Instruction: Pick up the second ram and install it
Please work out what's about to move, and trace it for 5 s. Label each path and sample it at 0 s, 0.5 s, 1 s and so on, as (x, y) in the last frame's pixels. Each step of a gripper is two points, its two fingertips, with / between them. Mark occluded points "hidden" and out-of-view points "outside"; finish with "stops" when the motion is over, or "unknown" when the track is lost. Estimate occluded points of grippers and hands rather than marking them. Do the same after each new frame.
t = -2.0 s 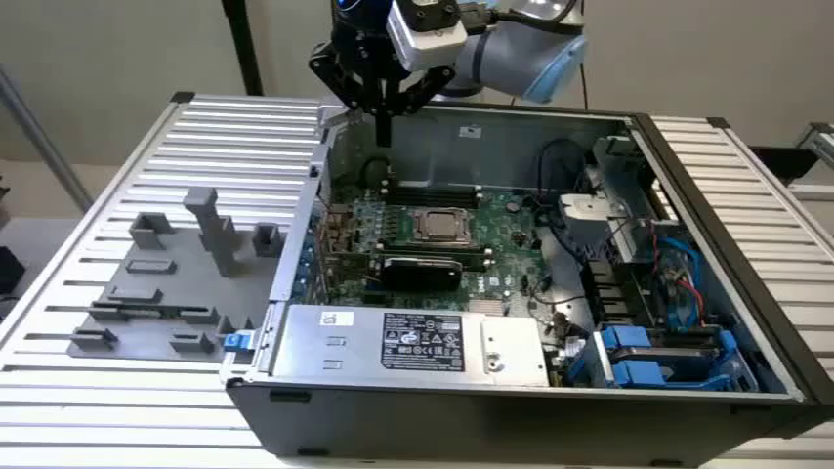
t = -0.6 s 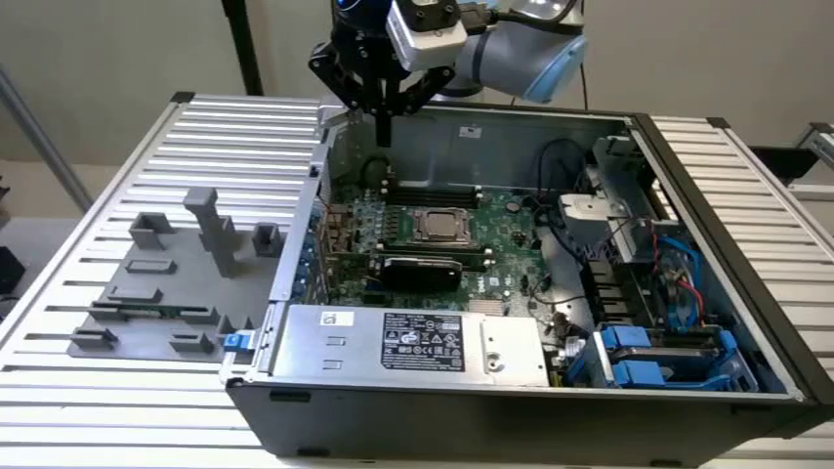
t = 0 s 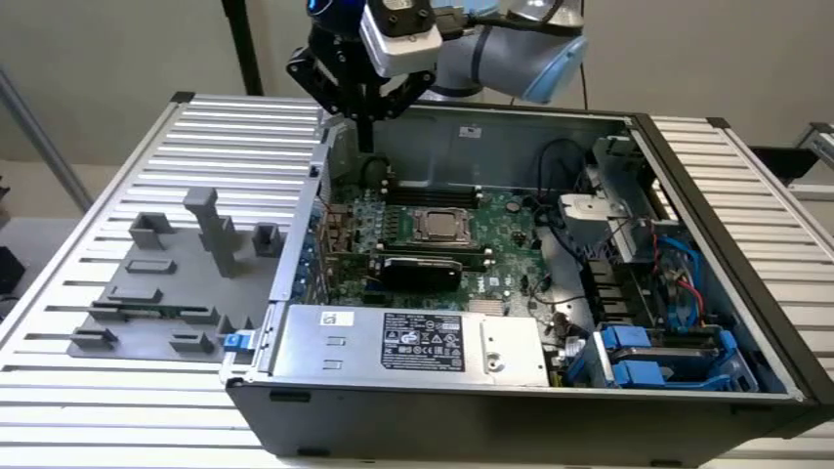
gripper: (371, 148)/(371, 148) (348, 154)/(348, 154) (324, 158)/(324, 158) (299, 162)/(299, 162) (275, 164)/(275, 164) (251, 167)/(251, 167) (226, 171)/(226, 171) (203, 175)/(203, 175) (180, 179)/(180, 179) (158, 186)/(158, 186) (138, 193)/(138, 193)

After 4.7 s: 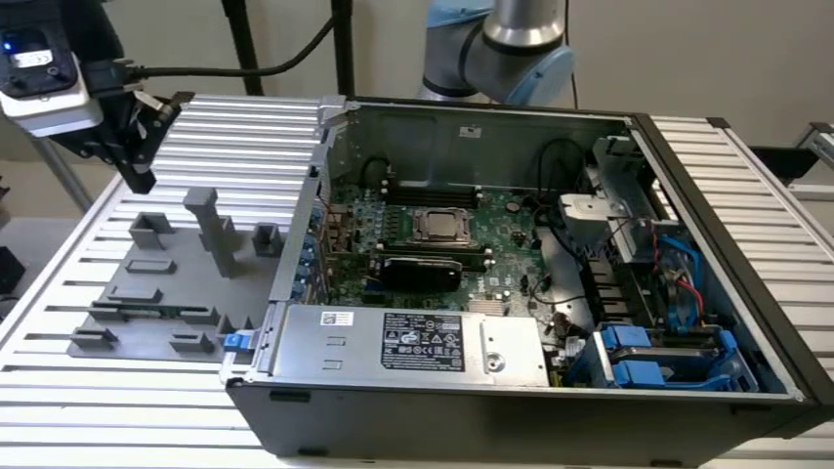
gripper: (149, 188)/(149, 188) (130, 196)/(130, 196) (113, 205)/(113, 205) (106, 207)/(106, 207) (106, 207)/(106, 207) (106, 207)/(106, 207) (106, 207)/(106, 207) (107, 210)/(107, 210) stops

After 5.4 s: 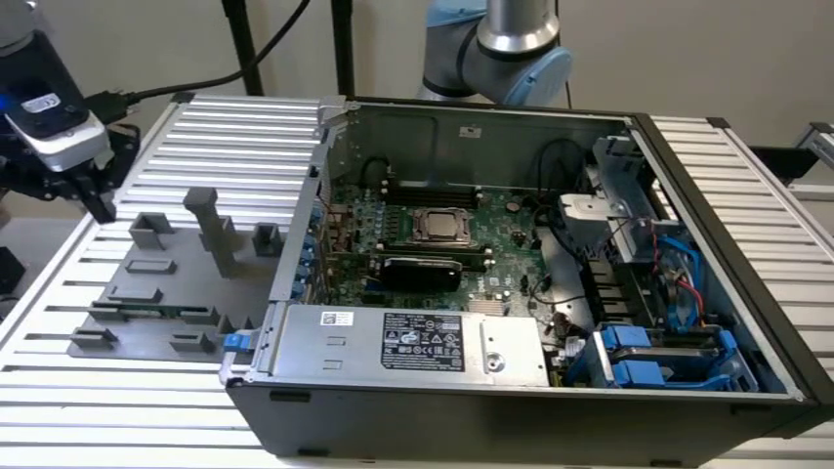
gripper: (110, 218)/(110, 218) (111, 221)/(111, 221) (112, 224)/(112, 224) (113, 226)/(113, 226) (114, 229)/(114, 229) (114, 231)/(114, 231) (115, 233)/(115, 233) (116, 236)/(116, 236) stops

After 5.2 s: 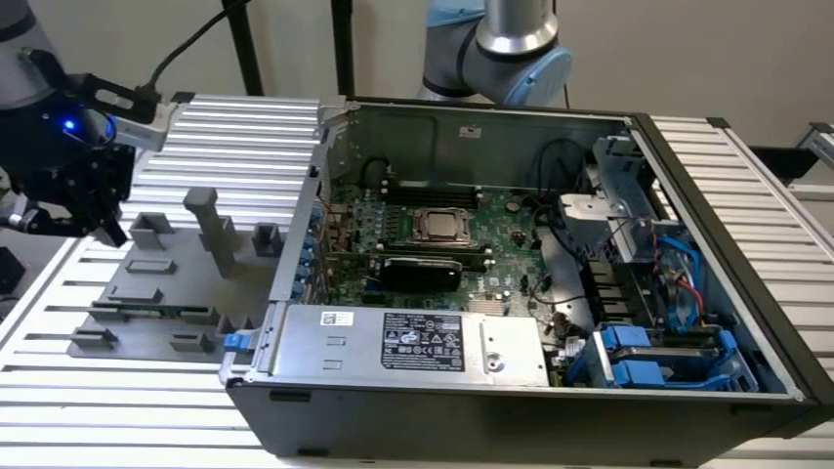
gripper: (117, 243)/(117, 243) (118, 245)/(118, 245) (119, 247)/(119, 247) (119, 250)/(119, 250) (136, 215)/(92, 276) (140, 218)/(96, 279) (143, 226)/(101, 288) (150, 235)/(110, 296) (158, 242)/(121, 304) (163, 248)/(128, 310) (166, 254)/(131, 316)

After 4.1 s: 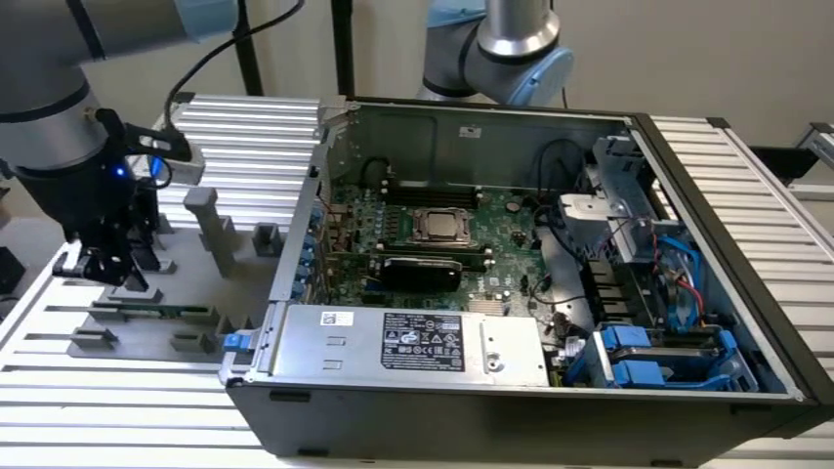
gripper: (159, 243)/(123, 305) (164, 249)/(129, 311) (166, 255)/(132, 317) (168, 260)/(135, 323) (171, 266)/(138, 327) (172, 270)/(140, 332) (172, 275)/(141, 336) (172, 276)/(141, 337) (162, 310)/(162, 310) stops

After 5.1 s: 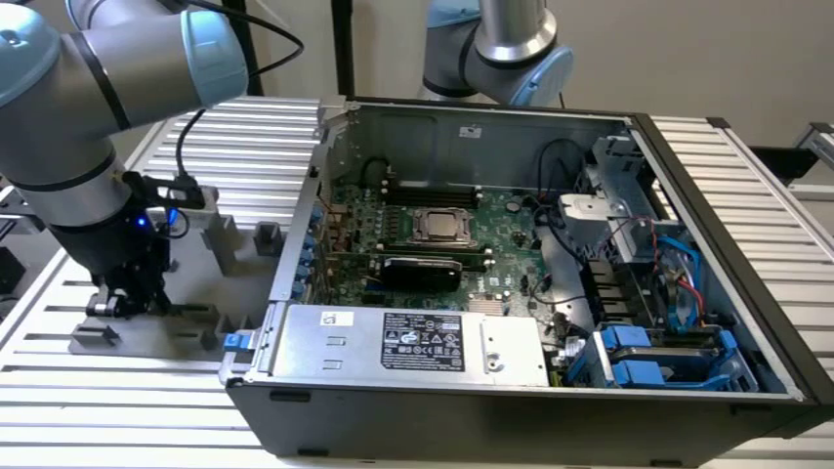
green RAM stick: (152, 309) (152, 309) (151, 310) (151, 311) (150, 311) (150, 311) (149, 310) (148, 308) (144, 301) (139, 293) (133, 281)
gripper: (162, 310)/(162, 310) (162, 310)/(162, 310) (161, 312)/(161, 312) (160, 313)/(160, 313) (158, 314)/(158, 314) (158, 314)/(158, 314) (157, 313)/(157, 313) (156, 310)/(156, 310) (153, 305)/(153, 305) (146, 295)/(146, 295) (138, 284)/(138, 284)

